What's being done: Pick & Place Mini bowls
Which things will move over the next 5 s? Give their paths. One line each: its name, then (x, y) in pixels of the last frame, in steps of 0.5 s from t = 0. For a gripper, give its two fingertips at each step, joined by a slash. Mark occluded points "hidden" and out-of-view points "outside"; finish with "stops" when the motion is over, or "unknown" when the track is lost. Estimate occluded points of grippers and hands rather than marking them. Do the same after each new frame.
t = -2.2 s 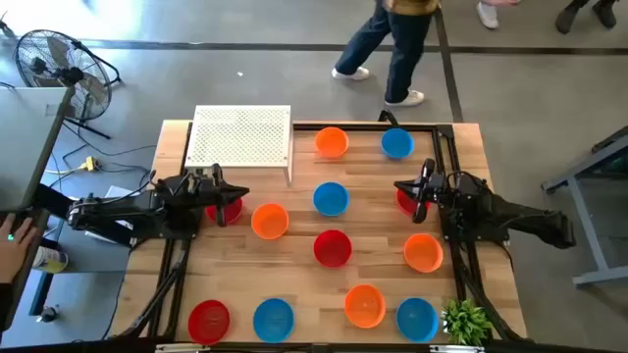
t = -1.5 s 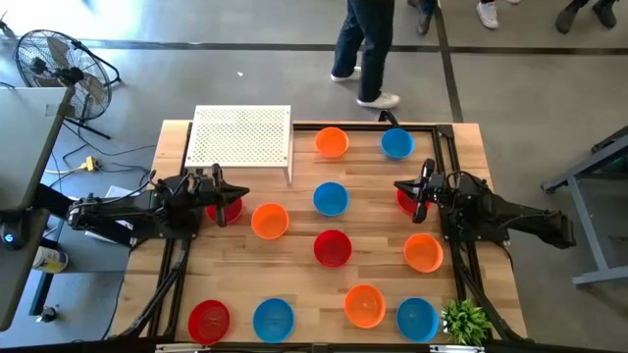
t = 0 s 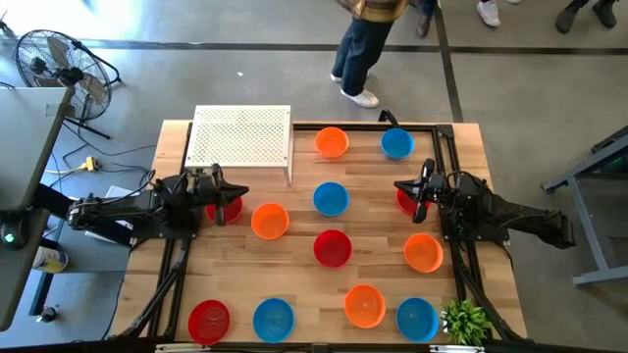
orange mini bowl: (270, 222) (270, 222) (270, 222) (270, 222) (270, 222) (270, 222) (265, 212) (254, 187) (243, 162) (241, 146) (241, 132)
robot's left gripper: (249, 192)/(249, 192) (250, 201)/(250, 201) (252, 198)/(252, 198) (246, 196)/(249, 204) (254, 205)/(259, 214) (259, 203)/(265, 211) (264, 212)/(264, 212) (270, 201)/(271, 201) (232, 154)/(232, 154) (217, 131)/(217, 131) (225, 124)/(225, 124)

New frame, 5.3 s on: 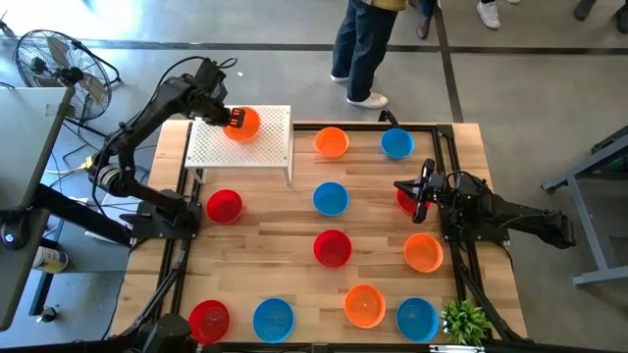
robot's left gripper: (227, 121)/(227, 121) (224, 121)/(228, 122) (220, 124)/(224, 125) (218, 127)/(224, 129) (210, 106)/(220, 109) (238, 136)/(239, 138) (270, 189)/(270, 189) (267, 238)/(267, 238) (239, 261)/(238, 264) (220, 284)/(217, 296) (218, 296)/(215, 308)

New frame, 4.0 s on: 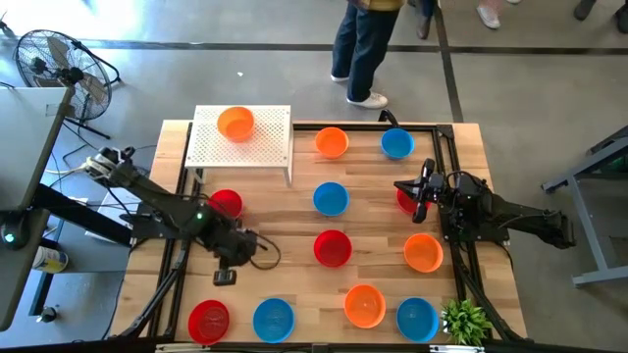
red mini bowl: (209, 322) (209, 322) (209, 322) (219, 305) (245, 263) (265, 228) (266, 225) (267, 221) stops
robot's left gripper: (239, 261)/(238, 264) (220, 284)/(217, 296) (218, 296)/(215, 308) (220, 295)/(219, 296) (252, 241)/(252, 241) (256, 213)/(256, 213) (255, 207)/(256, 209) (265, 209)/(266, 214) (263, 236)/(263, 237) (257, 233)/(258, 239) (255, 229)/(256, 236)

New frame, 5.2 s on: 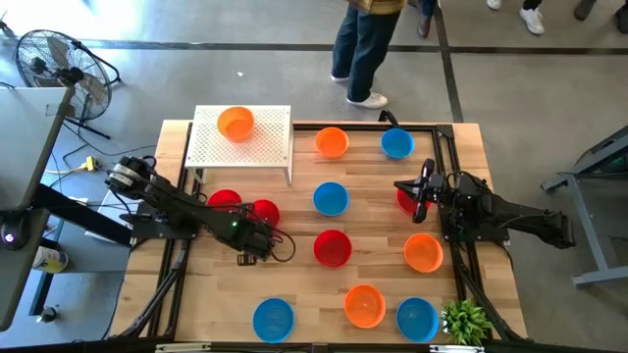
red mini bowl: (262, 217) (256, 199) (242, 174) (219, 146) (207, 152) (198, 150) (192, 146) (194, 138) (196, 132) stops
robot's left gripper: (255, 230)/(255, 235) (259, 227)/(259, 227) (250, 189)/(250, 189) (232, 155)/(232, 155) (220, 164)/(220, 164) (208, 157)/(208, 157) (207, 153)/(207, 153) (210, 143)/(210, 143) (209, 139)/(209, 139) stops

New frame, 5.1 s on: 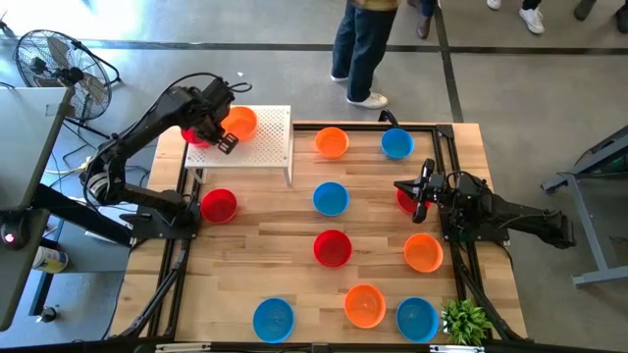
robot's left gripper: (214, 135)/(215, 136) (208, 134)/(213, 138) (200, 135)/(205, 139) (203, 148)/(203, 148) (194, 146)/(194, 146) (197, 142)/(197, 142) (199, 136)/(199, 136) (251, 155)/(251, 155) (282, 189)/(282, 189) (287, 198)/(287, 198) (285, 201)/(285, 201)

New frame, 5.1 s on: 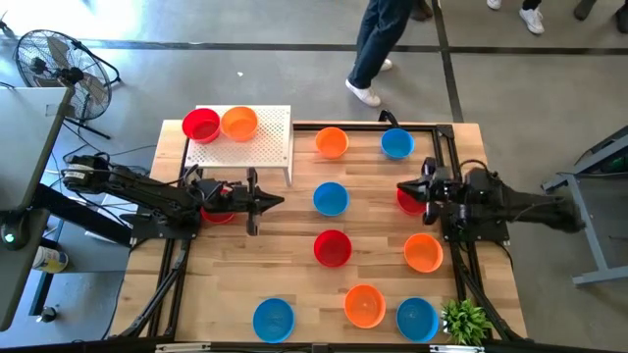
blue mini bowl: (417, 320) (417, 320) (417, 320) (417, 320) (413, 320) (407, 309) (373, 251) (334, 212) (320, 206) (310, 202) (306, 204)
robot's left gripper: (285, 201)/(285, 201) (285, 201)/(285, 201) (285, 202)/(285, 202) (285, 204)/(285, 204) (285, 204)/(285, 204) (285, 204)/(285, 204) (285, 206)/(285, 206) (290, 208)/(290, 208) (294, 212)/(293, 220) stops
robot's right gripper: (397, 186)/(397, 186) (384, 219)/(384, 218) (397, 272)/(398, 265) (406, 306)/(406, 298) (408, 305)/(407, 302) (408, 295)/(408, 295) (378, 236)/(378, 236) (341, 198)/(341, 198) (322, 189)/(322, 189) (317, 191)/(317, 190) (314, 192)/(314, 192)

